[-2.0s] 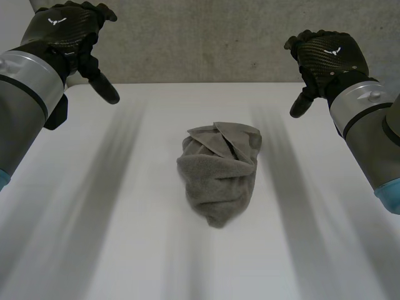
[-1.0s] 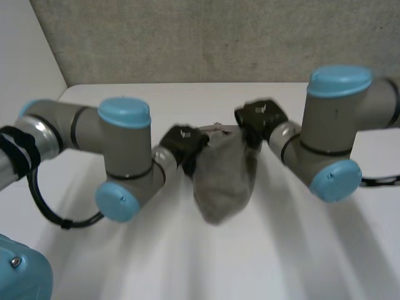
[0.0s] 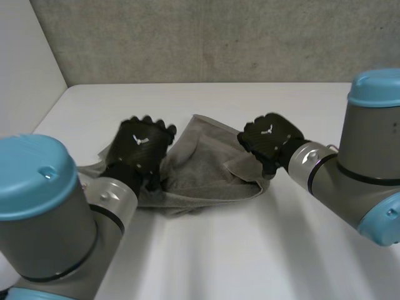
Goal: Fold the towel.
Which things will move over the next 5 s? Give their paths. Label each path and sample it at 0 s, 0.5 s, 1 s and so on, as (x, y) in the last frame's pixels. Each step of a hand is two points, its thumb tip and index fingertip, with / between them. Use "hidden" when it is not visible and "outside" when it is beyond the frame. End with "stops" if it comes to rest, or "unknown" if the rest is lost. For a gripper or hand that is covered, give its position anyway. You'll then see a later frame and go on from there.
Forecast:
gray towel: (184, 169) (186, 169) (187, 169) (189, 169) (191, 171) (191, 172) (201, 153) (191, 156) (186, 53) (195, 130) (196, 141)
left robot hand: (154, 189)/(174, 130) (131, 187)/(150, 140) (109, 186)/(127, 150) (87, 184)/(104, 160) (94, 194)/(112, 167) (95, 195)/(113, 169) (82, 171)/(99, 145) (63, 144)/(75, 122) outside (94, 146)/(103, 125) (66, 148)/(77, 122)
right robot hand: (267, 176)/(241, 139) (261, 174)/(237, 145) (254, 172)/(233, 151) (247, 170)/(229, 157) (256, 171)/(236, 155) (266, 166)/(239, 148) (296, 109)/(278, 88) (349, 114)/(326, 89) outside (304, 131)/(291, 110) (345, 130)/(329, 102)

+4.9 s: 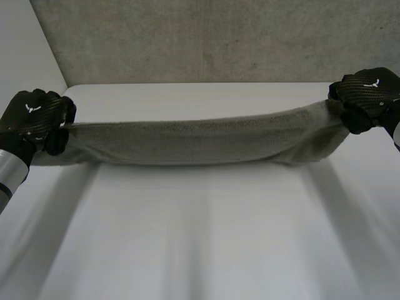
gray towel: (195, 139) (199, 149) (195, 153) (197, 155) (226, 157) (226, 161) (209, 164) (209, 163) (212, 164) (214, 165) (222, 168)
left robot hand: (56, 151)/(69, 122) (103, 136)/(111, 120) (91, 141)/(98, 100) (93, 153)/(101, 100) (98, 158)/(106, 102) (109, 158)/(120, 101) (141, 164)/(157, 107) (166, 186)/(189, 145) (153, 173)/(180, 127) (148, 173)/(175, 126) (148, 171)/(169, 115)
right robot hand: (353, 129)/(334, 100) (315, 130)/(306, 111) (316, 157)/(303, 118) (323, 167)/(310, 136) (341, 131)/(328, 108) (286, 133)/(268, 105) (266, 165)/(245, 133) (276, 184)/(260, 156) (310, 178)/(295, 148) (292, 185)/(280, 157) (273, 184)/(260, 159)

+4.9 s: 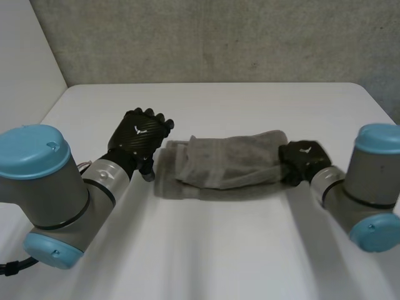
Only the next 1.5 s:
gray towel: (224, 166) (215, 173) stops
left robot hand: (149, 178)/(172, 124) (145, 140)/(155, 76) (183, 169)/(197, 112) (184, 173)/(199, 114)
right robot hand: (292, 182)/(283, 157) (194, 190)/(171, 167) (244, 172)/(229, 119) (246, 163)/(231, 110)

